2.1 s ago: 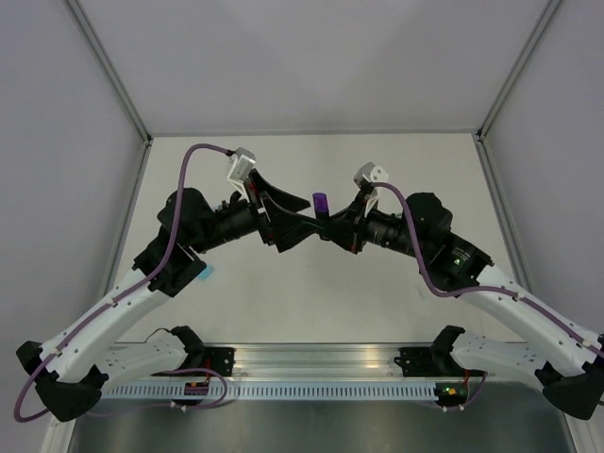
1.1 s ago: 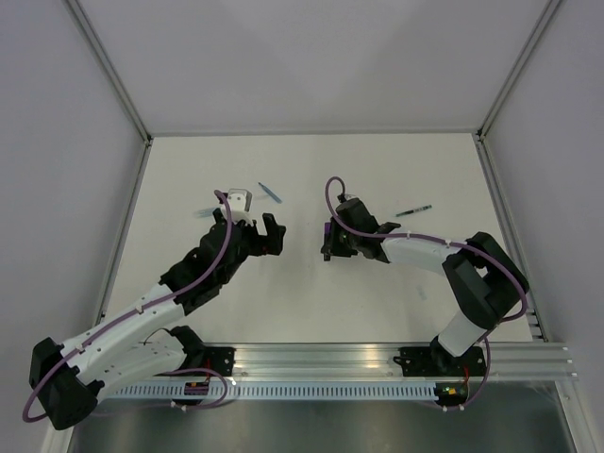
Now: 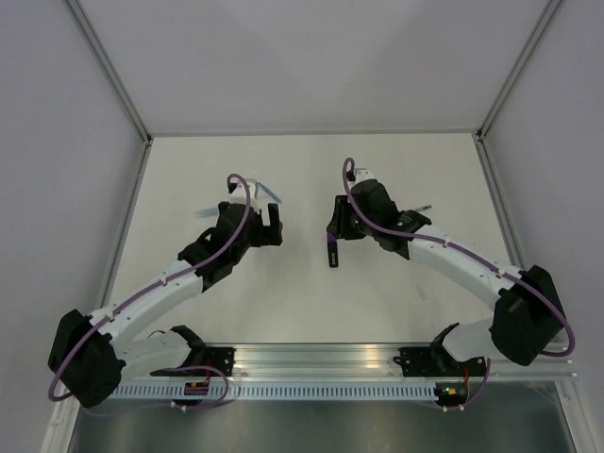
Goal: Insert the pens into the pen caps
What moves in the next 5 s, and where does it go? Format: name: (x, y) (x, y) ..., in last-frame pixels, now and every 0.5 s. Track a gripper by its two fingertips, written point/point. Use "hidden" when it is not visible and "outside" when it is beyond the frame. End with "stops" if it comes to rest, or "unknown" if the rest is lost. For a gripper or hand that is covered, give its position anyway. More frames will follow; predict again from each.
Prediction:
light blue highlighter body: (211, 211) (211, 211) (211, 211) (211, 211) (211, 210) (226, 210) (255, 214) (304, 218) (331, 220) (338, 219) (350, 217)
robot's left gripper: (248, 222)/(279, 223) (214, 196)/(242, 188) (213, 189)/(231, 202) (210, 208)/(223, 221) (206, 204)/(215, 214) (216, 212)/(219, 216) (253, 208)/(256, 210) (304, 211)/(307, 213) (332, 215)/(335, 216) (339, 219)/(343, 220) (319, 210)/(343, 210)
robot's right gripper: (329, 229)/(339, 228) (326, 238)/(335, 236) (329, 234)/(337, 233) (328, 236)/(337, 234) (328, 236)/(336, 234) (327, 237)/(335, 235) (324, 243)/(337, 239) (317, 244)/(329, 238) (326, 230)/(339, 227) (333, 230)/(335, 229) (343, 228)/(345, 228)

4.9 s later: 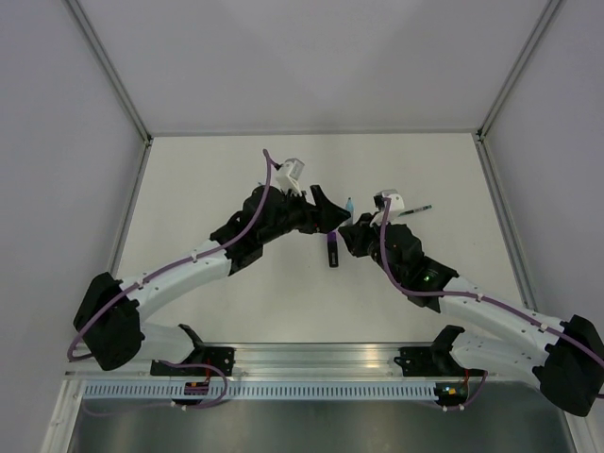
light blue highlighter body: (349, 217) (357, 215) (357, 216) (356, 217) (355, 218) (351, 220) (328, 235) (308, 248) (308, 246) (313, 238) (315, 239)
light blue highlighter cap: hidden (205, 273) (205, 273) (205, 273) (204, 272) (209, 263) (248, 228) (284, 199) (294, 208) (300, 213) (308, 221)
robot's left gripper: (328, 212)/(348, 213) (232, 224)/(246, 198) (219, 265)/(218, 238) (205, 276)/(199, 254) (205, 277)/(200, 261) (202, 270)/(201, 265) (234, 231)/(235, 226) (287, 198)/(290, 196) (293, 205)/(296, 205) (299, 211)/(302, 211) (308, 220)/(311, 219)
robot's right gripper: (342, 228)/(344, 228) (349, 226)/(352, 226) (350, 227)/(352, 227) (349, 227)/(351, 227) (349, 228)/(351, 228) (349, 229)/(351, 229) (328, 241)/(330, 240) (304, 263)/(305, 262) (304, 258)/(306, 257) (308, 251)/(309, 249) (311, 251)/(312, 250)

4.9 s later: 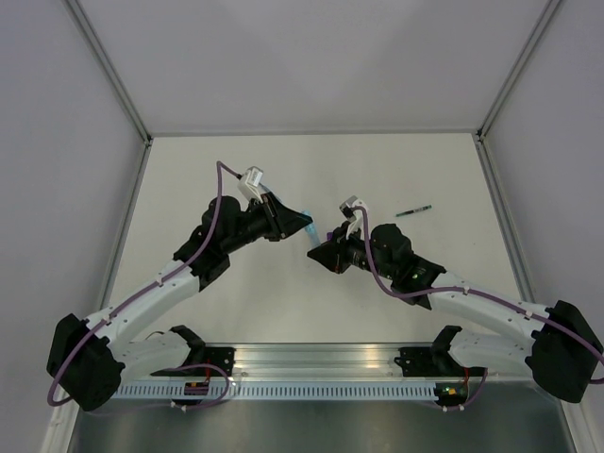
light blue highlighter body: (314, 239) (318, 242) (316, 239) (311, 247) (309, 254) (312, 260) (312, 260) (310, 249) (311, 239) (321, 209) (328, 238)
light blue highlighter cap: (308, 221) (311, 225) (310, 222) (305, 231) (303, 238) (306, 244) (307, 244) (304, 233) (305, 223) (319, 193) (327, 224)
robot's left gripper: (307, 219)/(310, 218) (310, 225)/(314, 224) (305, 229)/(318, 231) (291, 215)/(306, 225) (297, 214)/(305, 224) (311, 231)/(311, 233) (312, 231)/(313, 233) (310, 221)/(310, 223) (309, 213)/(310, 215) (289, 204)/(305, 214) (260, 229)/(286, 229)
robot's right gripper: (310, 251)/(312, 250) (314, 253)/(316, 252) (312, 249)/(314, 248) (304, 258)/(306, 257) (301, 264)/(302, 262) (304, 271)/(305, 269) (304, 269)/(305, 267) (306, 259)/(306, 258) (305, 252)/(306, 250) (315, 223)/(317, 222) (326, 252)/(328, 252)

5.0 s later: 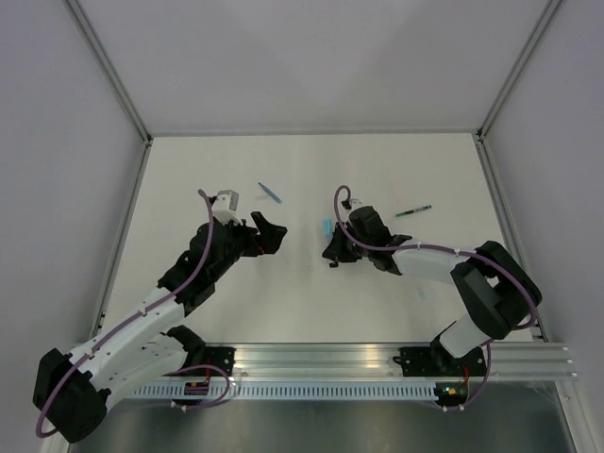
light blue highlighter body: (328, 241) (318, 250) (317, 255) stops
light blue highlighter cap: (327, 226) (312, 239) (314, 242) stops
robot's left gripper: (258, 228)/(284, 228) (249, 223)/(276, 221) (250, 223)/(277, 221) (255, 225)/(281, 224) (259, 225)/(285, 225) (257, 227)/(282, 225) (274, 188)/(294, 176) (277, 190)/(286, 183) (276, 202)/(283, 195) (275, 198)/(278, 196) (282, 200)/(282, 200)
robot's right gripper: (325, 254)/(327, 254) (317, 260)/(324, 261) (315, 249)/(323, 250) (380, 169)/(390, 171) (431, 185)/(444, 186) (393, 236)/(403, 237) (381, 219)/(391, 221) (382, 215)/(391, 216) stops

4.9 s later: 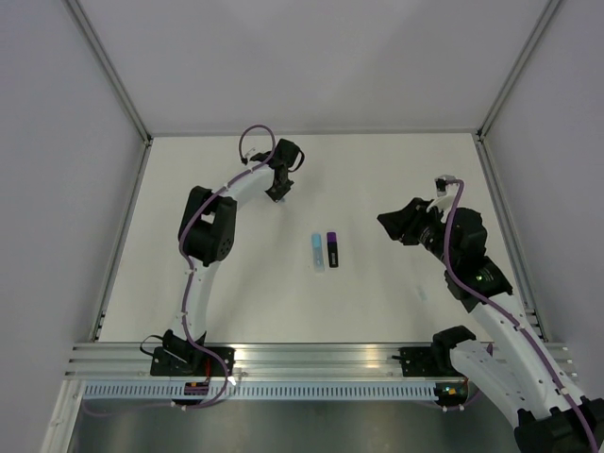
thin blue pen: (273, 193) (274, 228) (281, 234) (284, 234) (280, 258) (289, 251) (288, 252) (285, 251) (282, 251) (278, 250) (268, 240)
robot's left gripper: (280, 198)/(280, 198) (280, 234)/(280, 234) (281, 243)/(287, 240) (285, 239)/(285, 239) (279, 265)/(279, 265) (289, 257)/(289, 257) (288, 257)/(288, 257) (287, 255)/(287, 255) (289, 256)/(290, 256) (286, 257)/(287, 257) (277, 245)/(278, 245)
robot's right gripper: (380, 216)/(389, 216) (371, 216)/(382, 218) (372, 219)/(384, 221) (375, 217)/(386, 218) (350, 216)/(360, 218) (304, 224)/(316, 224) (281, 235)/(293, 234) (281, 237)/(281, 237) (274, 238)/(274, 238) (291, 226)/(307, 225) (407, 195)/(427, 202)

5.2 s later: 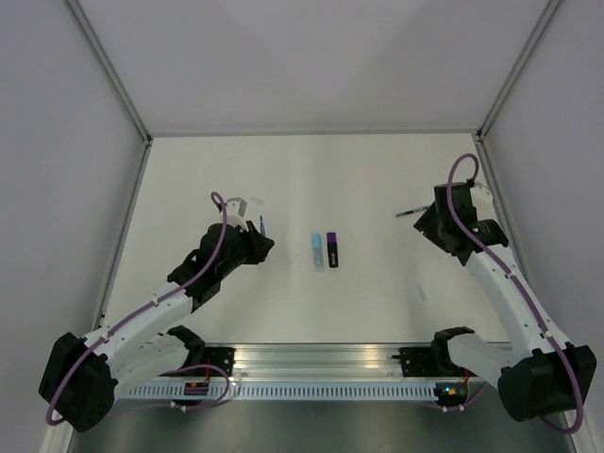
thin blue pen: (263, 235) (261, 233) (262, 235) (265, 238) (267, 238) (267, 238) (267, 238) (267, 238) (267, 238) (269, 239) (275, 242)
robot's left gripper: (271, 241)/(272, 241) (266, 238)/(267, 238) (269, 242)/(270, 242) (271, 244)/(272, 244) (274, 245)/(275, 245) (274, 245)/(275, 245) (274, 244)/(275, 244) (274, 244)/(275, 244) (274, 244)/(275, 244) (274, 244)/(275, 244) (286, 249)/(286, 249)
robot's right gripper: (420, 224)/(435, 235) (409, 228)/(423, 242) (407, 229)/(427, 230) (403, 245)/(422, 238) (413, 287)/(429, 274) (407, 297)/(423, 285) (411, 303)/(425, 290) (415, 304)/(427, 295) (423, 298)/(425, 297) (417, 276)/(417, 276) (391, 225)/(391, 225)

